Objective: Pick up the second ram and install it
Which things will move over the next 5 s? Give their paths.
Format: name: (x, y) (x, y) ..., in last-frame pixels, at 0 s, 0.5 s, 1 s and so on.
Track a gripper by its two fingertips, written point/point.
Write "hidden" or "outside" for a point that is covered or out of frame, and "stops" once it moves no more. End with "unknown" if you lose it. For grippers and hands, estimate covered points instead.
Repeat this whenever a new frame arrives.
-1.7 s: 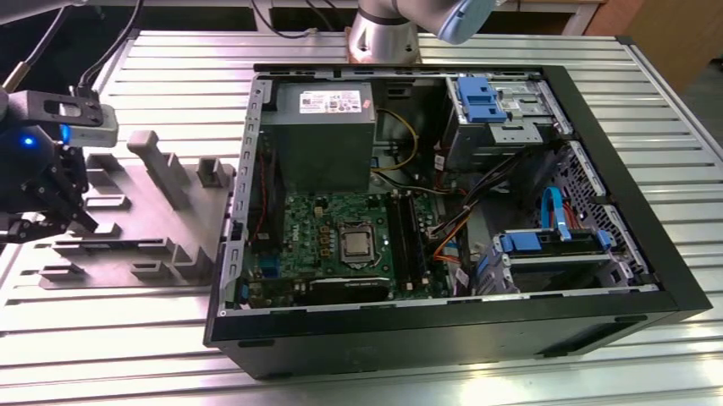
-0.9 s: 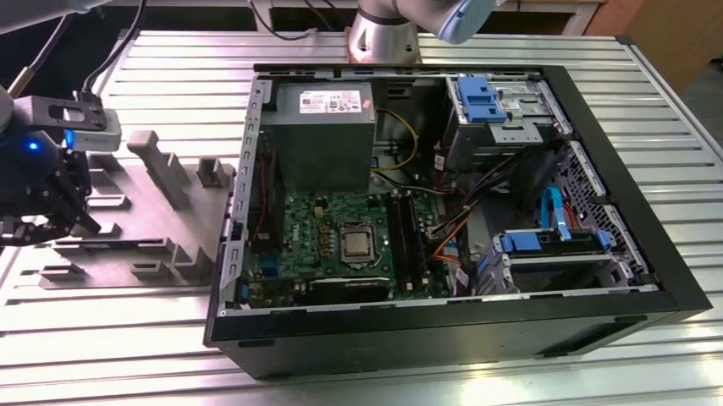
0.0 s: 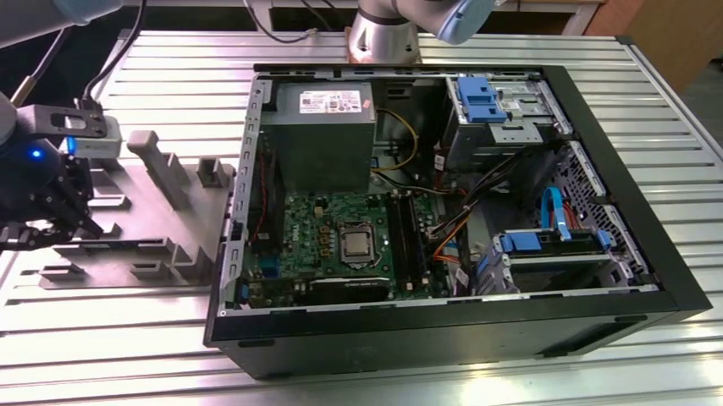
gripper: (108, 255)/(108, 255) (109, 254)/(109, 254) (109, 256)/(109, 256) (109, 257)/(109, 257) (110, 254)/(108, 259) (113, 250)/(107, 264) (114, 252)/(108, 266) stops

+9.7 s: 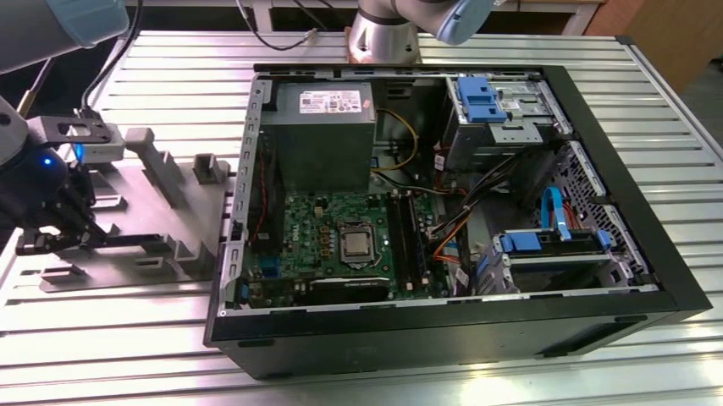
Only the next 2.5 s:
dark RAM stick: (106, 241) (101, 237) (96, 231) (90, 223) (84, 215) (78, 207)
gripper: (112, 258)/(111, 259) (108, 254)/(107, 256) (103, 250)/(102, 251) (95, 243)/(95, 244) (86, 233)/(86, 235) (78, 225)/(77, 226)

